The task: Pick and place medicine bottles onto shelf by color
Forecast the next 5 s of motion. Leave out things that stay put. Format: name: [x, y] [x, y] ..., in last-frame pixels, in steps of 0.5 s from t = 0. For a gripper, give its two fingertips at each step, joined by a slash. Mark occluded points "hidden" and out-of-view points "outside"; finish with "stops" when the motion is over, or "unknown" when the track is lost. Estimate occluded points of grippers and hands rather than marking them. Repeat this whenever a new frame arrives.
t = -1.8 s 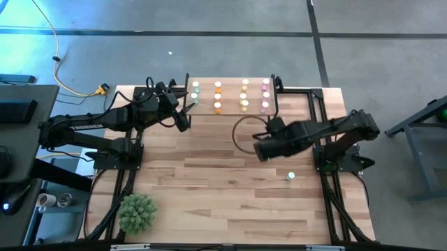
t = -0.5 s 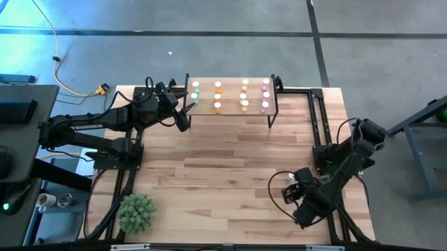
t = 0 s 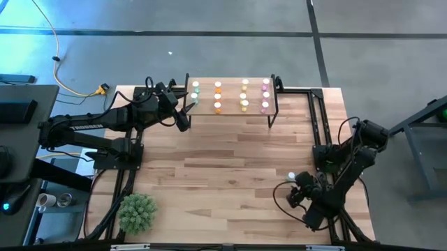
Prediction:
teal medicine bottle with white cap: [290, 176] [290, 176] [290, 176] [289, 178] [288, 180] [282, 182] [264, 180] [243, 168] [225, 151] [216, 135] [217, 132]
robot's left gripper: [189, 93]/[195, 103] [189, 93]/[195, 102] [189, 94]/[195, 102] [189, 93]/[195, 102] [189, 94]/[195, 102] [191, 101]/[196, 110] [197, 116]/[199, 125] [199, 127]/[198, 137] [199, 133]/[197, 142] [202, 129]/[200, 138] [212, 126]/[210, 135]
robot's right gripper: [292, 185]/[300, 180] [289, 184]/[296, 178] [287, 179]/[293, 173] [287, 177]/[290, 174] [286, 178]/[289, 175] [279, 186]/[281, 183] [263, 182]/[265, 180] [239, 173]/[242, 170] [221, 156]/[223, 153] [212, 140]/[213, 136] [214, 139]/[215, 135]

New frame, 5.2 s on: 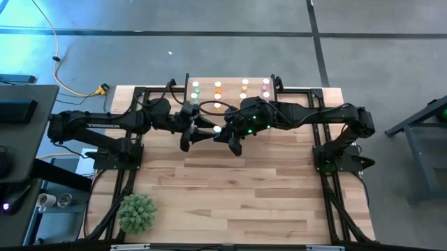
robot's right gripper: [214, 139]/[215, 136] [214, 140]/[215, 136] [214, 140]/[215, 137] [214, 140]/[215, 136] [224, 143]/[225, 137] [229, 133]/[230, 126] [220, 125]/[220, 116] [213, 132]/[214, 123] [213, 132]/[214, 123] stops

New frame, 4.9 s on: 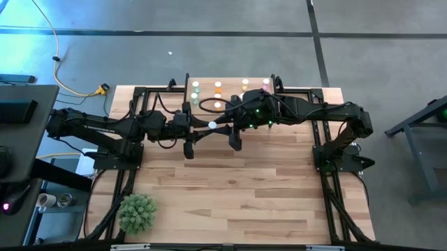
teal medicine bottle with white cap: [212, 128] [212, 129] [212, 129] [212, 129] [212, 130] [212, 129] [212, 128] [211, 127] [211, 126] [211, 124] [208, 116]
robot's left gripper: [215, 126]/[215, 131] [215, 127]/[215, 131] [215, 125]/[215, 130] [214, 125]/[215, 130] [214, 126]/[215, 133] [213, 126]/[214, 134] [213, 128]/[214, 133] [213, 128]/[214, 133] [210, 126]/[211, 131] [210, 126]/[211, 130] [208, 119]/[210, 123]
robot's right gripper: [212, 129]/[213, 123] [210, 126]/[211, 119] [209, 132]/[210, 124] [210, 131]/[210, 126] [210, 131]/[211, 127] [210, 131]/[210, 126] [210, 131]/[210, 127] [209, 130]/[210, 124] [209, 127]/[210, 121] [208, 129]/[210, 120] [211, 120]/[212, 109]

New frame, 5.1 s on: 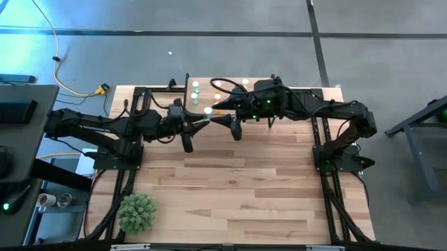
teal medicine bottle with white cap: [207, 114] [205, 111] [205, 112] [206, 113] [207, 114] [208, 120] [203, 130] [198, 141] stops
robot's left gripper: [208, 117]/[210, 122] [208, 114]/[209, 118] [208, 114]/[209, 119] [209, 115]/[210, 120] [209, 116]/[210, 122] [202, 126]/[204, 135] [187, 126]/[188, 135] [190, 131]/[191, 138] [197, 132]/[197, 140] [200, 134]/[199, 142] [199, 137]/[199, 142]
robot's right gripper: [211, 118]/[213, 107] [208, 116]/[211, 106] [204, 117]/[206, 108] [202, 116]/[204, 110] [202, 116]/[203, 112] [208, 125]/[210, 122] [201, 139]/[203, 136] [196, 146]/[197, 142] stops

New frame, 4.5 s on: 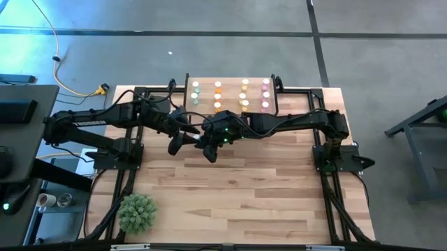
teal medicine bottle with white cap: [198, 140] [198, 140] [198, 139] [198, 139] [196, 139] [191, 128] [189, 115] [190, 103] [192, 103] hidden hidden
robot's left gripper: [200, 134]/[199, 142] [199, 137]/[199, 142] [199, 137]/[199, 142] [199, 136]/[199, 141] [196, 137]/[196, 142] [192, 126]/[193, 131] [190, 109]/[192, 114] [188, 99]/[191, 103] [191, 99]/[194, 103] [194, 102]/[197, 106] [195, 102]/[197, 106]
robot's right gripper: [196, 146]/[197, 142] [195, 145]/[197, 142] [195, 145]/[197, 141] [195, 147]/[197, 140] [197, 145]/[200, 138] [202, 140]/[205, 133] [209, 111]/[215, 105] [218, 89]/[224, 83] [224, 78]/[230, 73] stops

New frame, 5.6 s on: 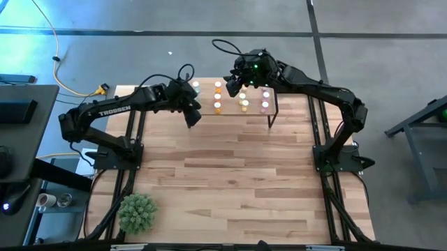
robot's left gripper: [193, 102]/[197, 108] [192, 98]/[197, 105] [181, 94]/[185, 101] [170, 116]/[172, 125] [169, 129]/[169, 138] [175, 135]/[174, 144] [175, 134]/[175, 139] stops
robot's right gripper: [225, 78]/[231, 72] [225, 78]/[231, 72] [222, 82]/[228, 76] [210, 88]/[216, 82] [216, 83]/[221, 78] [256, 92]/[260, 84] [274, 123]/[276, 115] [279, 132]/[281, 126] stops

